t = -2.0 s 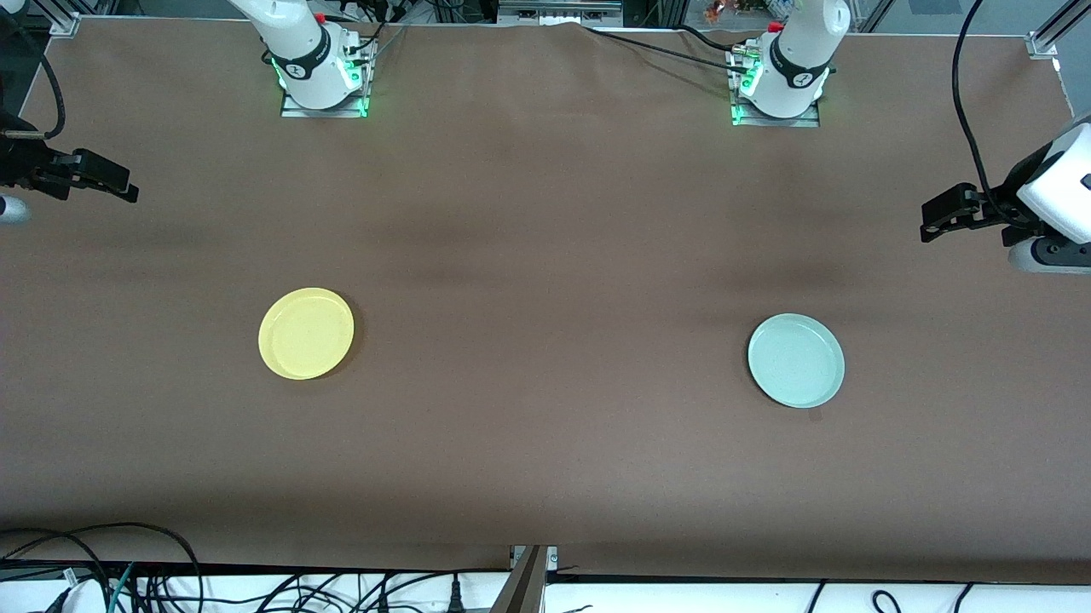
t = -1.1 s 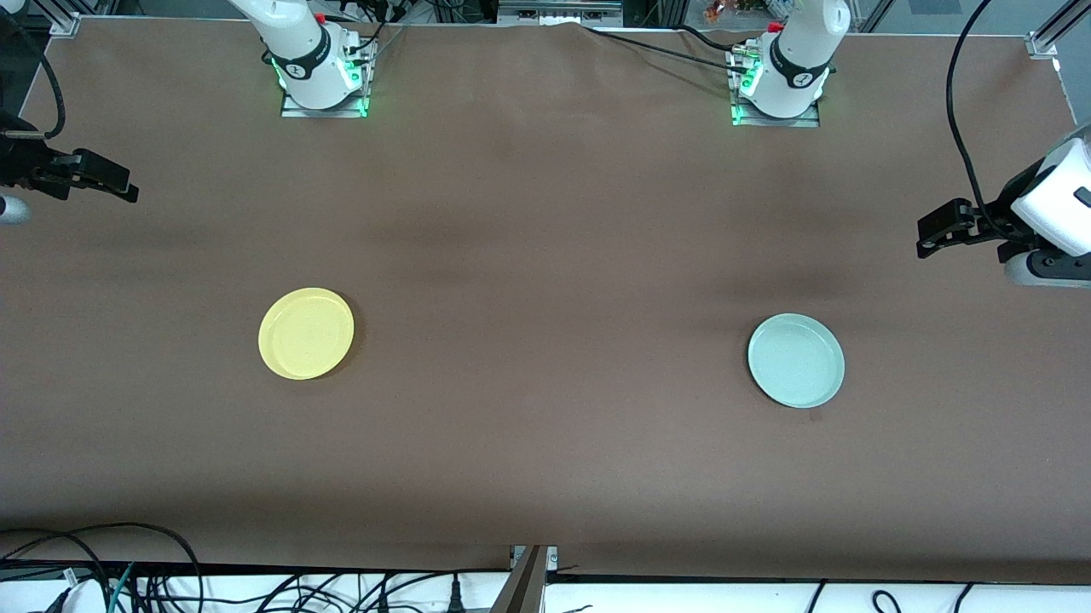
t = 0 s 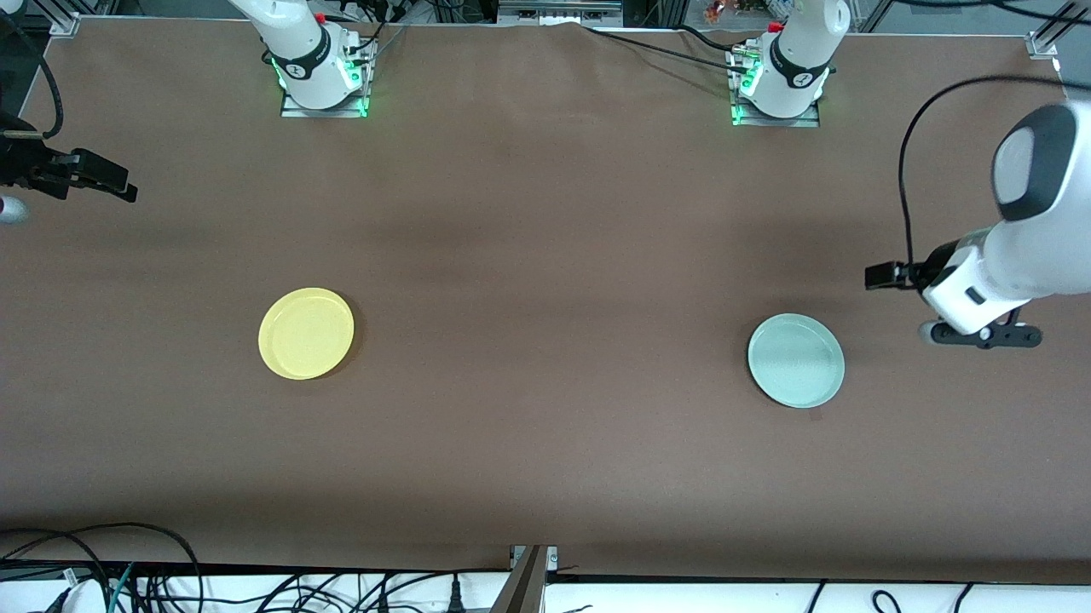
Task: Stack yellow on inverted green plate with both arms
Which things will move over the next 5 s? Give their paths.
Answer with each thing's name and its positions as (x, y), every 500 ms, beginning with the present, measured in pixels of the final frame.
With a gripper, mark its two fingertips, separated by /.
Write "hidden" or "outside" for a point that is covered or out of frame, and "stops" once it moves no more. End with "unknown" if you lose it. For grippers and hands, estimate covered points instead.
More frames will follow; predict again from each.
pale green plate: (796, 359) (796, 359) (796, 359) (796, 359) (796, 359) (796, 359) (796, 359) (799, 361) (786, 359) (755, 361) (716, 370)
robot's left gripper: (869, 283)/(929, 285) (838, 316)/(887, 316) (824, 347)/(869, 346) (830, 354)/(856, 354) (825, 355)/(851, 355) (829, 357)/(848, 357) (836, 357)/(842, 357) (842, 360)/(844, 360) (845, 363)/(846, 363) (816, 366)/(818, 367) (766, 364)/(768, 365)

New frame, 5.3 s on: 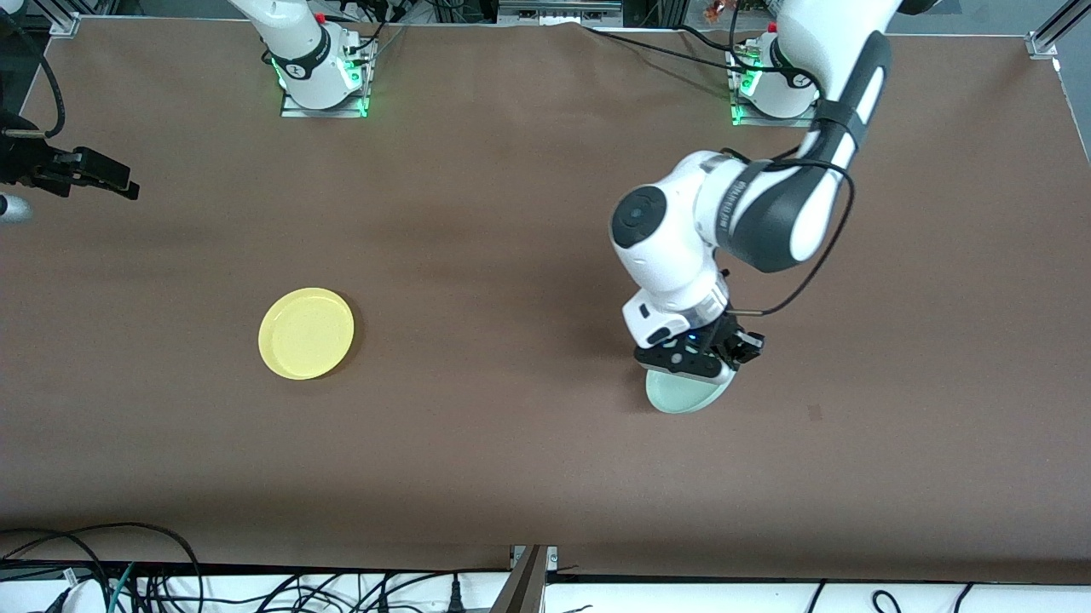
pale green plate: (690, 376) (658, 377) (626, 377) (594, 378) (575, 361) (556, 343) (548, 335) stops
robot's left gripper: (734, 363)/(735, 363) (707, 377)/(708, 377) (657, 378)/(659, 378) (606, 365)/(606, 365) (579, 340)/(579, 339) (551, 316)/(557, 314) (513, 275)/(544, 267) (494, 281)/(536, 269) (547, 340)/(592, 314) (651, 314)/(702, 287) (816, 258)/(880, 248)
robot's right gripper: (71, 190)/(133, 193) (71, 190)/(133, 193) (71, 190)/(134, 192) (72, 189)/(134, 192) (73, 187)/(135, 190) (73, 187)/(135, 189) (73, 187)/(135, 189) (73, 187)/(135, 189) (71, 189)/(132, 192) (94, 254)/(150, 260) (183, 320)/(225, 330)

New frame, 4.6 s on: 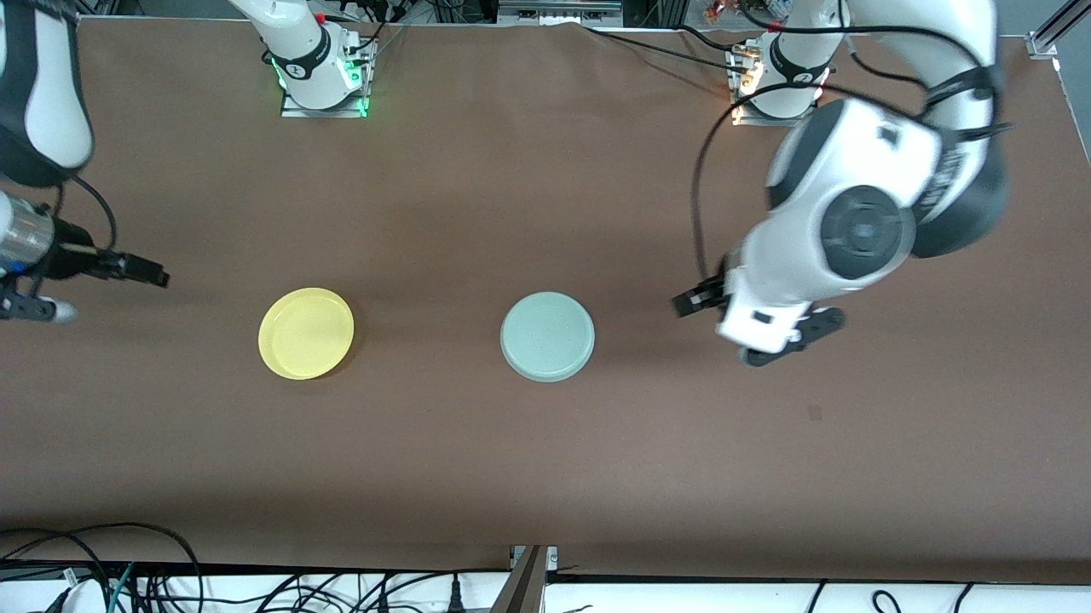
yellow plate: (307, 332) (307, 332) (308, 336) (308, 339) (364, 350) (478, 337) (536, 313) (541, 319) stops
robot's left gripper: (683, 302)/(737, 277) (846, 241)/(913, 236) (910, 184)/(984, 187) (922, 188)/(994, 189) (931, 197)/(1003, 197) (924, 213)/(995, 214) (914, 227)/(984, 228) (911, 228)/(982, 229) (909, 231)/(979, 232) (908, 233)/(978, 234) (918, 245)/(989, 246)
robot's right gripper: (109, 271)/(162, 278) (199, 325)/(239, 335) (244, 334)/(272, 339) (264, 336)/(266, 336) (324, 338)/(325, 339) (445, 321)/(447, 321) (489, 308)/(490, 308) (499, 318)/(500, 318) (486, 328)/(509, 329) (389, 305)/(438, 307) (195, 255)/(254, 260)

